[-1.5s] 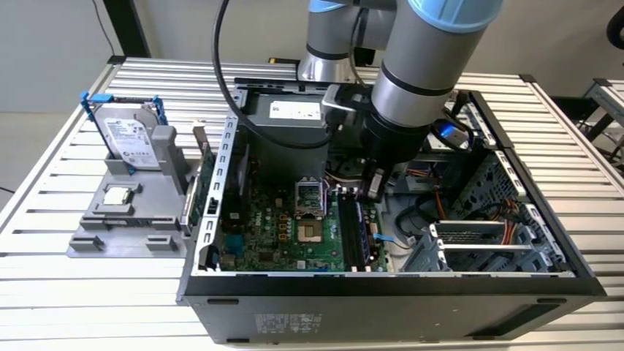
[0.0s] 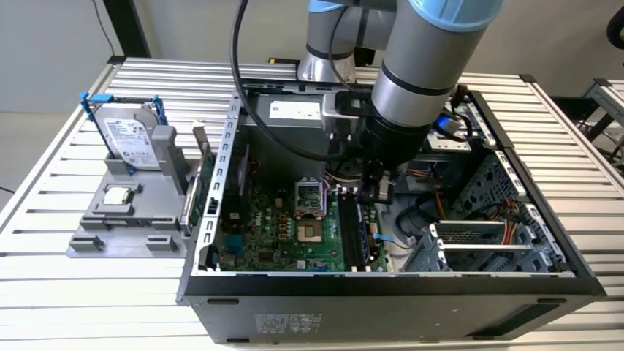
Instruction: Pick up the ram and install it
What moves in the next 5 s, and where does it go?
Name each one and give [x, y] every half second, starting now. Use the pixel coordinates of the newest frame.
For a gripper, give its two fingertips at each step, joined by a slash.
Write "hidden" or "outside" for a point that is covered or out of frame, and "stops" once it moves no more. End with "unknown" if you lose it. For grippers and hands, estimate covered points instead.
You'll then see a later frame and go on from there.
gripper: [363, 201]/[363, 201] [363, 201]/[363, 201] [365, 201]/[365, 201] [365, 201]/[365, 201] [365, 204]/[365, 204] [365, 209]/[365, 209] [366, 214]/[366, 214] [368, 217]/[368, 217] [367, 221]/[367, 221] [367, 223]/[367, 223] [370, 215]/[370, 215]

